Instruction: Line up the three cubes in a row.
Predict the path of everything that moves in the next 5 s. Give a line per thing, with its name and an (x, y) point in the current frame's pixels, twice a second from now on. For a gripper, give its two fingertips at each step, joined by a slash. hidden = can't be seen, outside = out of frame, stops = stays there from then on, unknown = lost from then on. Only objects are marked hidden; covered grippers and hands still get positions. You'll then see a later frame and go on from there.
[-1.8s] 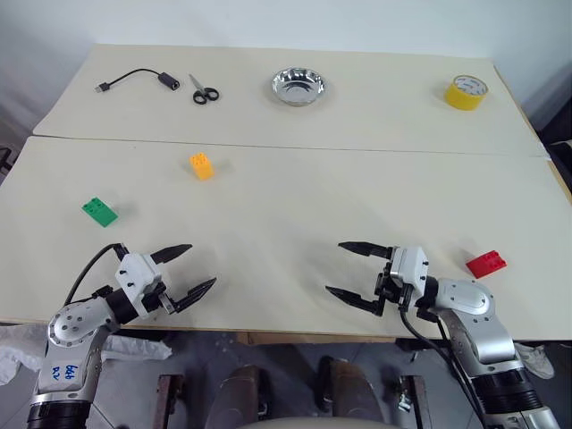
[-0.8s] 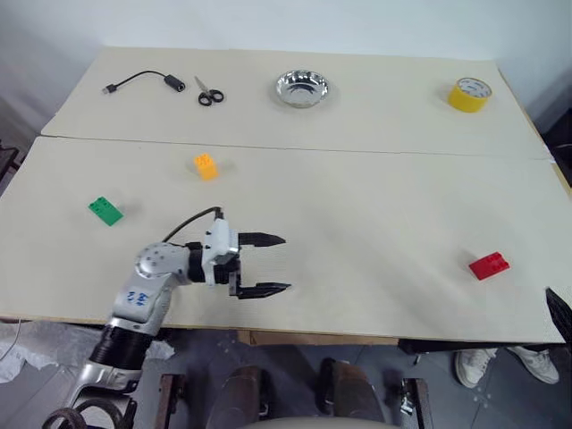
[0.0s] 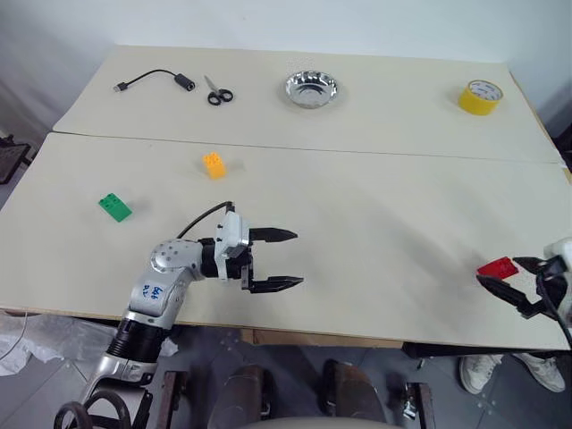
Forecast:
red toy block: (498, 270) (417, 234) (355, 221) (333, 233) (334, 234) (336, 235) stops
green toy block: (115, 207) (105, 211) (100, 213) (99, 213) (99, 214) (103, 212) (103, 212) (107, 210) (114, 205) (198, 204) (275, 222)
yellow toy block: (214, 165) (205, 166) (200, 167) (200, 167) (201, 167) (204, 167) (203, 167) (206, 166) (211, 165) (213, 165) (207, 166)
left gripper: (298, 235)/(304, 280) (249, 237)/(263, 275) (214, 243)/(235, 275) (187, 247)/(213, 275) (133, 255)/(169, 270) (72, 263)/(117, 261) (68, 224)/(113, 216) (85, 207)/(126, 195) (95, 206)/(123, 195) (193, 198)/(205, 208) (276, 212)/(279, 231)
right gripper: (512, 258)/(476, 275) (423, 223)/(405, 242) (355, 209)/(351, 230) (336, 217)/(337, 247) (350, 214)/(345, 257) (371, 217)/(349, 256) (357, 217)/(340, 258) (344, 225)/(332, 266) (344, 227)/(332, 268) (380, 230)/(362, 268) (410, 237)/(386, 274)

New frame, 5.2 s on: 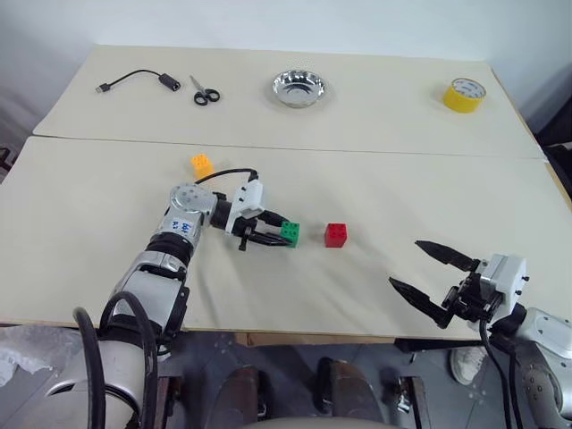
green toy block: (290, 234) (280, 229) (270, 230) (278, 229) (282, 229) (280, 230) (278, 230) stops
yellow toy block: (202, 166) (212, 164) (200, 167) (209, 165) (215, 164) (213, 164) (214, 167) (200, 196) (201, 212) (199, 209) (226, 223)
left gripper: (291, 224)/(292, 242) (285, 217)/(285, 241) (209, 186)/(227, 220) (105, 248)/(144, 256) (163, 181)/(202, 187) (185, 166)/(227, 168) (201, 163)/(228, 162) (193, 182)/(212, 198) (205, 199)/(232, 217) (195, 206)/(212, 215) (223, 216)/(230, 236)
right gripper: (415, 241)/(389, 278) (412, 238)/(385, 275) (383, 218)/(361, 258) (363, 199)/(341, 248) (356, 202)/(337, 250) (353, 205)/(334, 250) (352, 208)/(333, 252) (355, 213)/(337, 256) (357, 217)/(338, 260) (356, 216)/(338, 260) (369, 222)/(352, 265)

